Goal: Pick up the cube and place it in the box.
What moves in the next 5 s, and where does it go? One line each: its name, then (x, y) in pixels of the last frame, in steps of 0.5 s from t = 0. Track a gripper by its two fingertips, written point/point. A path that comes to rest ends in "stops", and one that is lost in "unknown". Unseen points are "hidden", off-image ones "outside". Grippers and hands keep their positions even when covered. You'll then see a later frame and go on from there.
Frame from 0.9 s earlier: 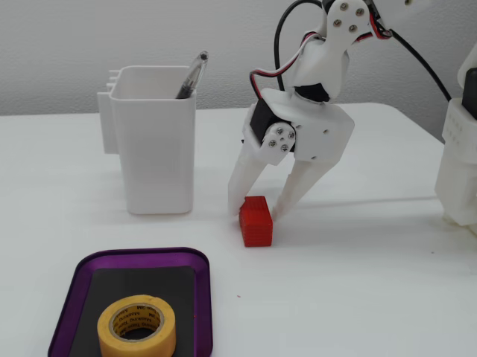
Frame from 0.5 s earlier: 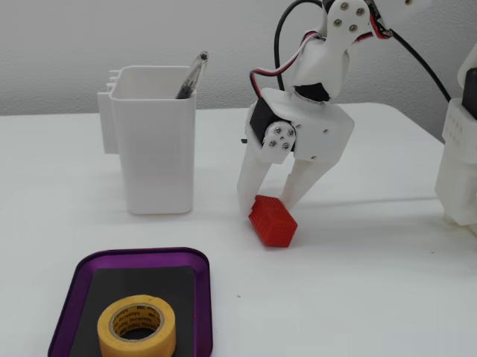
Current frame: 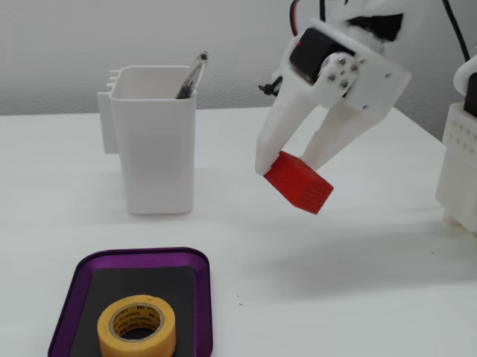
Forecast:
red block: (298, 182) (251, 212) (207, 242) (179, 265) (174, 271) (169, 277) stops
gripper: (294, 146)/(287, 144) (271, 183)/(264, 181) (219, 192)/(210, 191) (205, 218)/(196, 218) (197, 208)/(177, 206) (192, 94)/(167, 84) (296, 106)/(277, 97) (327, 185)/(313, 178) (352, 211)/(336, 204) (359, 212)/(358, 211) (359, 212)/(358, 211)

